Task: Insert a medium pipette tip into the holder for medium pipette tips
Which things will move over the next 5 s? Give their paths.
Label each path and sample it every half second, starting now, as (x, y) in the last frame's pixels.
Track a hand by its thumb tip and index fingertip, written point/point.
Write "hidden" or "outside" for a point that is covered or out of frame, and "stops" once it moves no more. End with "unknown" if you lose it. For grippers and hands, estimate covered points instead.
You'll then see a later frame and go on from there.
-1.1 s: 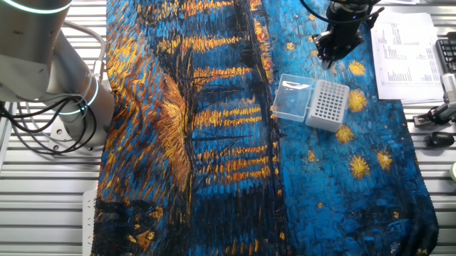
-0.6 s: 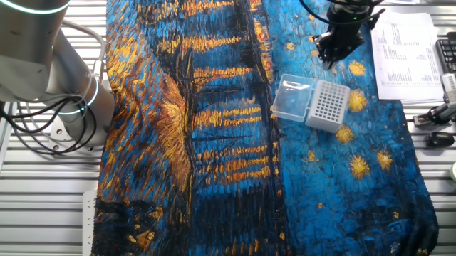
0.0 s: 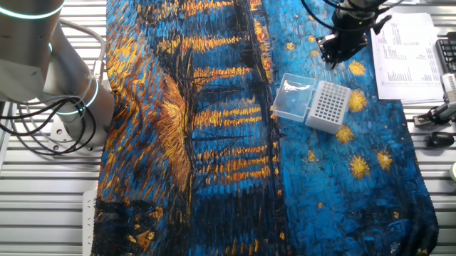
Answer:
blue pipette tip: (331, 70) (331, 68) (331, 68) (330, 68) (330, 69) (329, 70) (329, 71) (330, 73) (332, 78) (334, 86) (336, 91)

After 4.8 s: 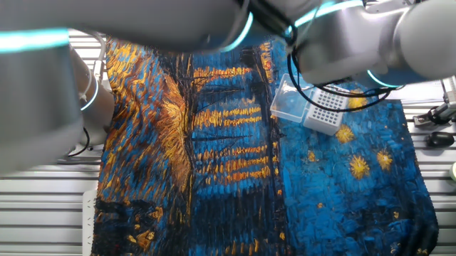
white pipette tip box with clear lid: (311, 104) (311, 104) (311, 104) (311, 104) (311, 104) (311, 104) (311, 104) (311, 104) (302, 103) stops
blue pipette tip: (336, 90) (336, 92) (336, 92) (336, 92) (336, 92) (336, 92) (336, 92) (336, 92) (321, 88) (318, 87) (318, 87)
human hand: outside outside outside outside outside outside outside (368, 107)/(359, 102) (356, 109)/(346, 102) outside outside

